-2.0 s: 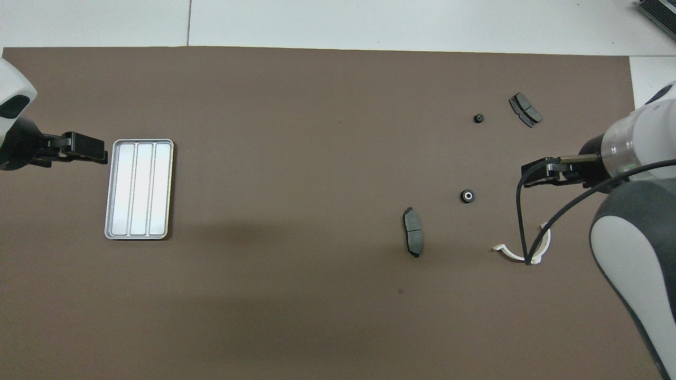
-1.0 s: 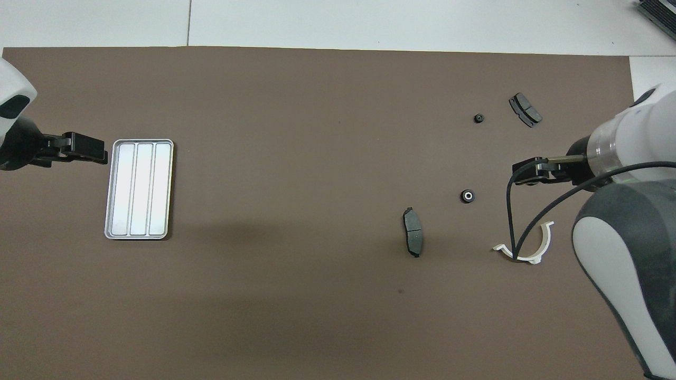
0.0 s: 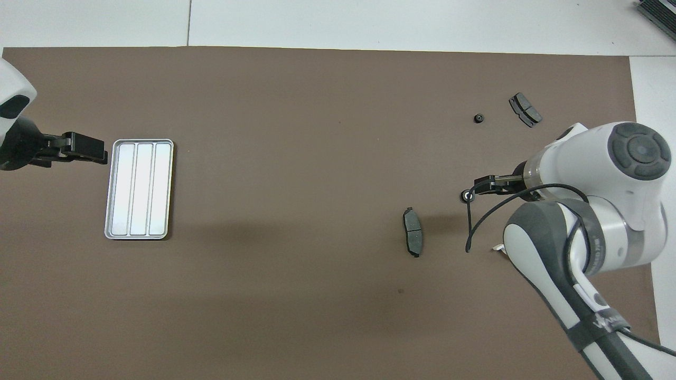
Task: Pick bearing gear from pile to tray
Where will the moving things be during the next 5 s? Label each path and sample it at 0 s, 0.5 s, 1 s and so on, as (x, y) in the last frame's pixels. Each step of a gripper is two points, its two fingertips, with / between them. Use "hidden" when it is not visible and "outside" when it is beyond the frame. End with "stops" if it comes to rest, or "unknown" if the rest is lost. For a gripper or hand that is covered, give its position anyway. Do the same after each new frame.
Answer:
black bearing gear: (467, 196) hidden hidden hidden hidden hidden hidden hidden hidden hidden (295, 207)
robot's left gripper: (100, 156)/(47, 160) (100, 156)/(47, 160) (100, 156)/(47, 160) (100, 156)/(47, 160) (101, 157)/(47, 160) (92, 158)/(39, 163) (90, 158)/(37, 163) (92, 160)/(38, 164) (91, 160)/(38, 164) (125, 156)/(73, 164) (242, 169)/(196, 175)
robot's right gripper: (513, 187)/(473, 188) (483, 186)/(447, 188) (478, 192)/(447, 194) (470, 195)/(455, 196) (458, 182)/(444, 182) (399, 178)/(386, 175) (326, 189)/(313, 185) (298, 201)/(285, 197) (304, 208)/(286, 203) (350, 183)/(312, 171) (431, 172)/(390, 164)

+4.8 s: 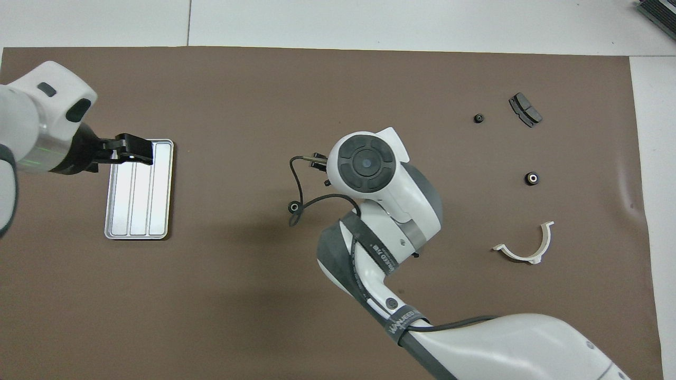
black bearing gear: (295, 207) (295, 207) (295, 207) hidden hidden hidden hidden hidden hidden (126, 191) (127, 196)
robot's left gripper: (193, 162)/(143, 170) (280, 183)/(237, 187) (298, 195)/(259, 197) (310, 200)/(275, 200) (307, 202)/(280, 201) (303, 204)/(285, 204) (300, 204)/(286, 203) (253, 168)/(239, 170) (171, 168)/(156, 169) (127, 191)/(113, 191) (138, 188)/(103, 187)
robot's right gripper: (395, 174)/(355, 163) (483, 163)/(441, 160) (540, 161)/(500, 164) (549, 166)/(513, 169) (546, 170)/(514, 172) (541, 178)/(518, 179) (527, 164)/(513, 166) (465, 159)/(451, 158) (377, 171)/(364, 167) (315, 191)/(302, 187) (306, 196)/(291, 192)

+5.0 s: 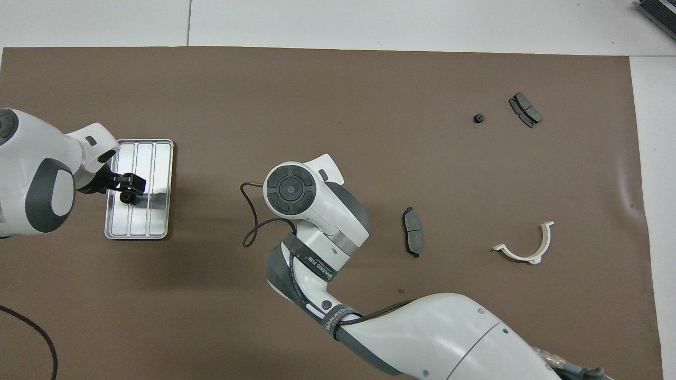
black bearing gear: hidden hidden (299, 196) (299, 196) hidden hidden hidden hidden (153, 179) (147, 191) (147, 191)
robot's left gripper: (138, 189)/(103, 188) (188, 164)/(153, 166) (284, 177)/(253, 177) (308, 190)/(280, 190) (311, 194)/(286, 193) (311, 201)/(291, 199) (299, 195)/(287, 195) (219, 155)/(206, 156) (151, 183)/(138, 182) (156, 193)/(130, 191) (185, 171)/(150, 172)
robot's right gripper: (306, 195)/(291, 192) (337, 177)/(301, 166) (433, 136)/(392, 129) (507, 120)/(468, 119) (497, 115)/(462, 115) (489, 113)/(462, 112) (490, 115)/(467, 114) (482, 117)/(473, 117) (463, 112)/(454, 111) (375, 133)/(366, 130) (316, 162)/(307, 159)

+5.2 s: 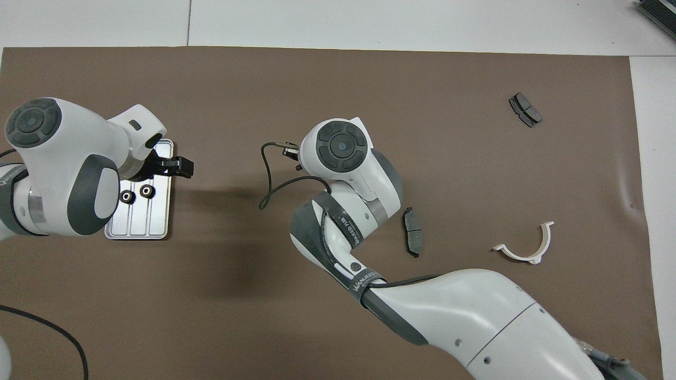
small black gear: hidden hidden (290, 193) hidden hidden hidden hidden hidden (149, 175) (151, 206) (151, 215)
robot's left gripper: (196, 169)/(160, 172) (202, 158)/(166, 162) (244, 147)/(209, 153) (307, 178)/(276, 180) (303, 190)/(282, 191) (297, 197)/(286, 197) (280, 176)/(272, 177) (193, 154)/(184, 155) (129, 185)/(121, 185) (143, 215)/(132, 214) (140, 185)/(98, 182)
robot's right gripper: (304, 178)/(295, 176) (308, 188)/(284, 182) (395, 150)/(355, 138) (505, 142)/(456, 133) (560, 153)/(505, 152) (562, 171)/(507, 172) (561, 183)/(508, 185) (565, 181)/(511, 182) stops

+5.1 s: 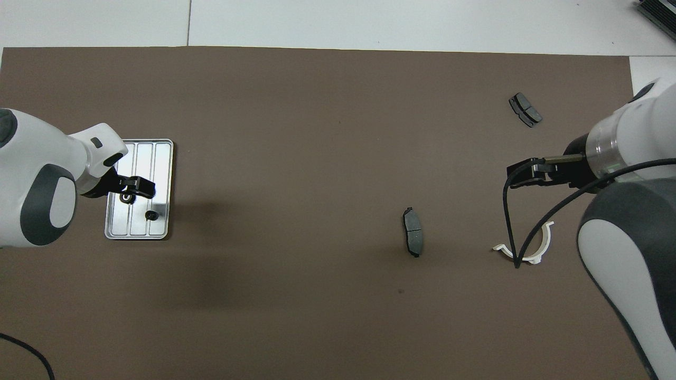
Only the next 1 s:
robot's left gripper: (128, 176)/(83, 173) (88, 166)/(32, 164) (99, 167)/(41, 161)

